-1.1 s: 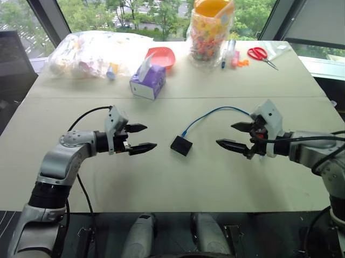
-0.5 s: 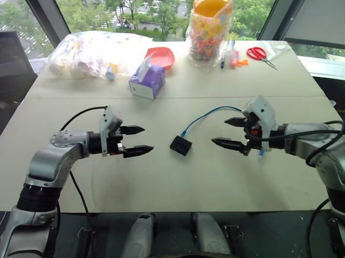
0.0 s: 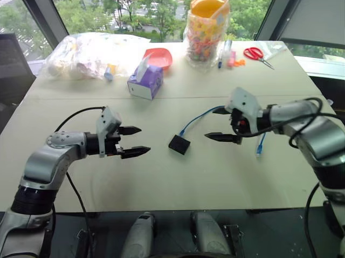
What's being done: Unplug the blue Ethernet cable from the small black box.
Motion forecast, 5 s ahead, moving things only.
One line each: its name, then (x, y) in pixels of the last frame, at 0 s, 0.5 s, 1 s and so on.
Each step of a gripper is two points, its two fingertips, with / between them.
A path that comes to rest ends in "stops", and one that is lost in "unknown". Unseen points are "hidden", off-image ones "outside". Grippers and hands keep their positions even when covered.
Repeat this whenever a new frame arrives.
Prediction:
small black box: (180, 145) (177, 145) (170, 148) (158, 129) (155, 114) (158, 113) (157, 126) (156, 128) (156, 130) (156, 132) (161, 131)
blue Ethernet cable: (229, 114) (227, 114) (222, 117) (219, 114) (219, 112) (220, 113) (218, 119) (218, 121) (218, 123) (219, 126) (222, 125)
left gripper: (142, 130)/(151, 148) (142, 134)/(153, 154) (143, 134)/(156, 153) (146, 126)/(159, 143) (157, 107)/(165, 123) (163, 111)/(165, 121) (161, 125)/(163, 135) (161, 126)/(162, 137) (160, 128)/(162, 139) (160, 131)/(162, 142) (165, 131)/(167, 141)
right gripper: (212, 112)/(204, 135) (180, 116)/(185, 138) (170, 137)/(175, 140) (164, 120)/(166, 123) (164, 106)/(165, 111) (169, 106)/(169, 114) (177, 113)/(172, 131) (169, 123)/(167, 132) (168, 125)/(165, 134) (168, 129)/(167, 134) (170, 124)/(167, 140)

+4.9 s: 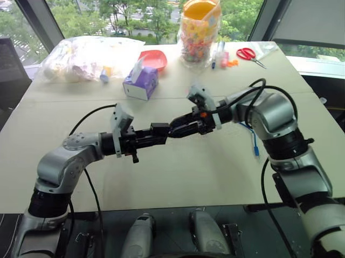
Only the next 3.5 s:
small black box: (160, 131) (160, 132) (160, 133) (161, 136) (158, 134) (158, 113) (154, 124) (147, 123)
blue Ethernet cable: (221, 125) (222, 126) (223, 127) (224, 127) (241, 124) (237, 118) stops
left gripper: (164, 131)/(167, 141) (164, 132)/(167, 142) (164, 133)/(166, 143) (164, 136)/(166, 145) (163, 134)/(164, 144) (160, 111)/(163, 119) (157, 117)/(163, 124) (133, 104)/(152, 114)
right gripper: (169, 125)/(168, 135) (170, 126)/(168, 138) (171, 130)/(170, 135) (172, 133)/(171, 138) (192, 122)/(192, 125) (195, 96)/(183, 105) (209, 105)/(192, 112) (209, 112)/(194, 119)

